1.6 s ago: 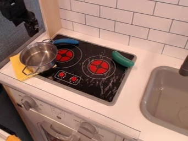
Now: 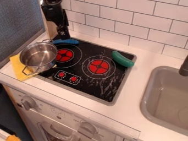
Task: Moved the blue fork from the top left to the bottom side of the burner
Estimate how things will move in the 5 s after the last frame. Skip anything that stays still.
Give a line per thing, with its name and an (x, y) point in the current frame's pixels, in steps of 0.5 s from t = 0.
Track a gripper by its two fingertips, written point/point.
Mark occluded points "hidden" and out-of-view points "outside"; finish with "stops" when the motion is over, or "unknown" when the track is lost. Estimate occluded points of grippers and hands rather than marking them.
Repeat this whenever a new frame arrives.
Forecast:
blue-handled fork: (61, 42) (61, 42) (61, 42) (60, 42) (60, 41) (72, 37) (79, 29) (82, 30) (83, 52) (85, 69) (83, 77)
black robot gripper: (65, 40)/(68, 36) (68, 47)/(70, 40) (66, 48)/(68, 40) (64, 46)/(67, 41) (64, 45)/(66, 41) (77, 41)/(80, 37) (84, 34)/(87, 30) (86, 35)/(89, 31) (87, 59)/(90, 53) (90, 78)/(92, 71) (87, 88)/(90, 80)

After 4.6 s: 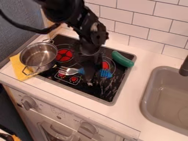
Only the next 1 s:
blue-handled fork: (85, 72) (82, 79) (81, 81)
black robot gripper: (90, 82)/(92, 75) (87, 89)/(90, 81) (85, 91)/(89, 80)

